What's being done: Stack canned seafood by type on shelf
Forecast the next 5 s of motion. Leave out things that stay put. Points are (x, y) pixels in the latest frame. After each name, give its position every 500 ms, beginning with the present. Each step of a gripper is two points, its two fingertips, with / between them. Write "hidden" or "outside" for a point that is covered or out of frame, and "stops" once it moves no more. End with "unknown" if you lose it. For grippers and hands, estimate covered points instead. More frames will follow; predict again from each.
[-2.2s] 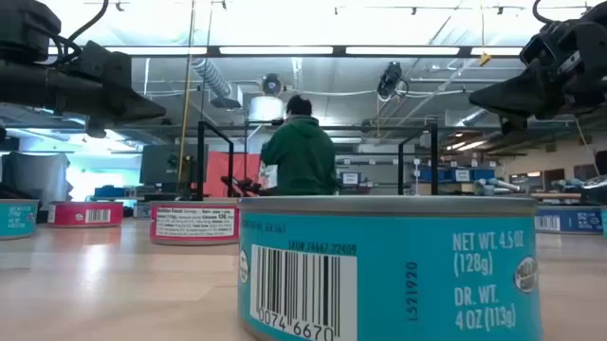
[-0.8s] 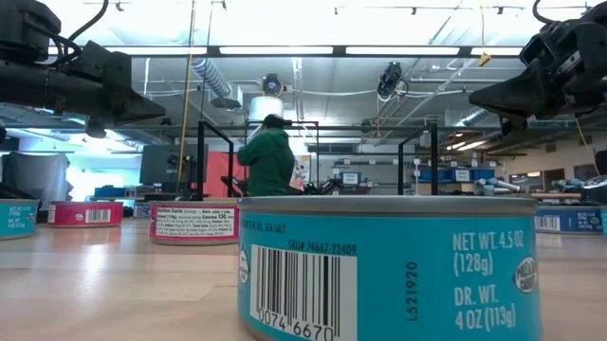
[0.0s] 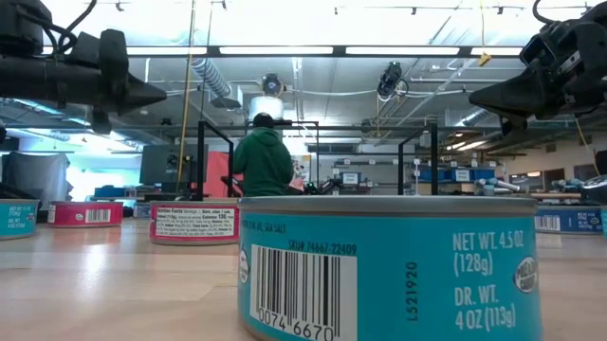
pink seafood can: (195, 223) (195, 223) (195, 223) (195, 223) (195, 223) (195, 223) (195, 223) (195, 223) (201, 223) (210, 224) (223, 223)
robot's left gripper: (169, 97)/(169, 96) (172, 85)/(172, 84) (201, 66)/(201, 66) (246, 43)/(246, 42) (237, 40)/(237, 39) (250, 109)/(250, 108) (229, 153)/(229, 152) (212, 131)/(212, 130) (198, 193)/(196, 187) (201, 218)/(203, 211) (210, 210)/(210, 209)

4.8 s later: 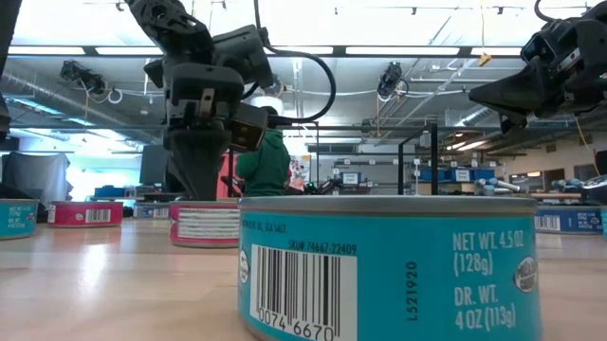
pink seafood can: (216, 224) (234, 222) (324, 212) hidden hidden hidden hidden hidden hidden hidden hidden
robot's left gripper: (207, 212)/(207, 212) (237, 190)/(237, 190) (317, 110)/(317, 110) (322, 117)/(322, 116) (352, 104)/(352, 104) (351, 102)/(351, 102) (330, 141)/(330, 141) (294, 186)/(300, 178) (298, 218)/(309, 206) (305, 221)/(317, 209) (320, 210)/(332, 197)
robot's right gripper: (469, 97)/(467, 99) (469, 97)/(467, 99) (469, 97)/(467, 99) (466, 100)/(464, 101) (465, 87)/(463, 88) (478, 19)/(477, 21) outside/(454, 0) (449, 4)/(449, 5) (454, 28)/(454, 29) (455, 34)/(454, 35) (454, 36)/(454, 36)

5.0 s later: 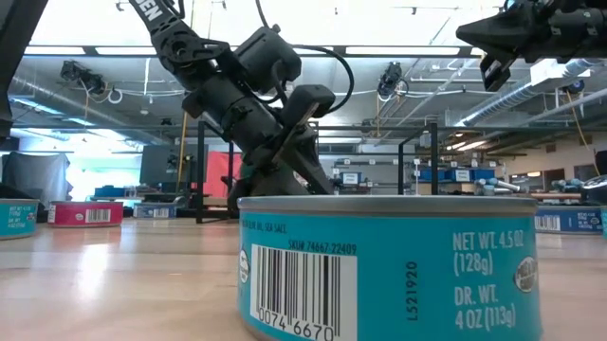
pink seafood can: hidden hidden hidden hidden hidden (410, 169) (448, 201) (433, 212) (423, 218) hidden hidden
robot's left gripper: (320, 210)/(332, 197) (336, 207)/(349, 195) (313, 224)/(325, 215) (321, 217)/(321, 217) (335, 198)/(335, 198) (375, 124)/(375, 124) (381, 116)/(381, 116) (382, 149)/(382, 149) (352, 170)/(352, 170) (335, 187)/(335, 187) (335, 201)/(335, 201)
robot's right gripper: (454, 36)/(454, 36) (453, 38)/(453, 39) (452, 39)/(452, 40) (452, 39)/(452, 40) (453, 38)/(452, 39) (453, 36)/(453, 36) (453, 37)/(453, 38) (467, 48)/(467, 49) (456, 56)/(456, 57) (483, 177)/(482, 177) (443, 233)/(443, 233)

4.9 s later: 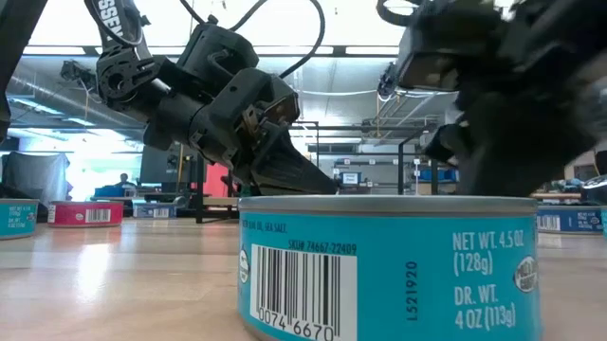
pink seafood can: hidden hidden (385, 197) (378, 187) (370, 187) (362, 190) (357, 192) (355, 192) stops
robot's left gripper: (334, 191)/(334, 191) (370, 206)/(370, 206) (367, 222)/(367, 222) (364, 227)/(364, 227) (356, 237)/(356, 237) (351, 239)/(351, 239) (331, 229)/(331, 229) (328, 182)/(328, 181) (300, 150)/(300, 150) (291, 145)/(288, 136) (304, 150)/(305, 128)
robot's right gripper: (457, 238)/(457, 238) (432, 231)/(432, 231) (408, 195)/(408, 196) (384, 151)/(384, 152) (370, 138)/(370, 139) (360, 143)/(360, 144) (360, 144)/(360, 145) (355, 142)/(356, 144) (351, 138)/(352, 140) stops

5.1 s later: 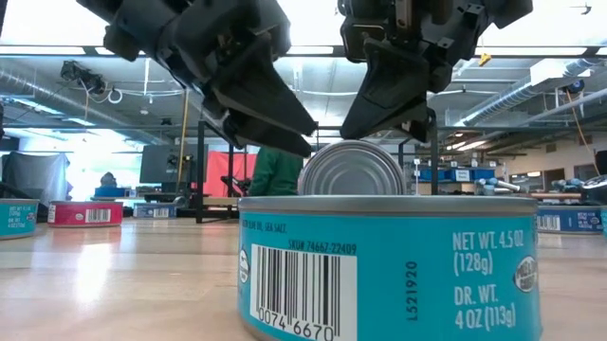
pink seafood can: (352, 192) (352, 192) (351, 192) (350, 193) (338, 194) (306, 194) (300, 193) (306, 193) (306, 193) (299, 193) (297, 188)
robot's left gripper: (310, 156)/(313, 134) (322, 157)/(326, 141) (330, 165)/(331, 150) (330, 162)/(329, 153) (329, 161)/(329, 157) (321, 135)/(321, 135) (266, 81)/(266, 81) (237, 100)/(237, 100) (242, 96)/(242, 95) (245, 93)/(244, 93) (259, 77)/(259, 76)
robot's right gripper: (345, 139)/(346, 141) (344, 138)/(344, 140) (343, 138)/(344, 139) (339, 138)/(340, 139) (339, 134)/(340, 137) (335, 123)/(337, 127) (317, 102)/(328, 117) (297, 116)/(317, 134) (304, 151)/(327, 167) (306, 172)/(321, 180) (300, 129)/(307, 142)

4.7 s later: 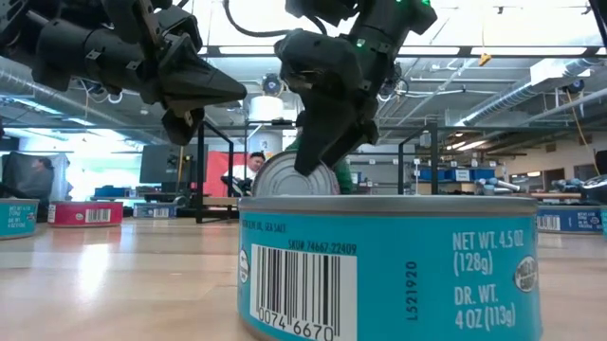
pink seafood can: (296, 193) (297, 185) (298, 177) (300, 169) (307, 177) (312, 189) (313, 191) (314, 191) (316, 191) (318, 191) (352, 192)
robot's left gripper: (245, 92)/(245, 92) (265, 77)/(265, 76) (276, 63)/(276, 63) (279, 54)/(279, 54) (279, 57)/(279, 56) (279, 57)/(279, 57) (279, 61)/(279, 61) (278, 70)/(278, 70) stops
robot's right gripper: (302, 170)/(312, 177) (304, 99)/(310, 112) (288, 106)/(296, 117) (299, 154)/(310, 163) (308, 168)/(321, 176) (315, 172)/(338, 184) (309, 156)/(315, 160) (306, 134)/(306, 134) (311, 165)/(311, 165) (327, 185)/(327, 185) (364, 186)/(364, 186)

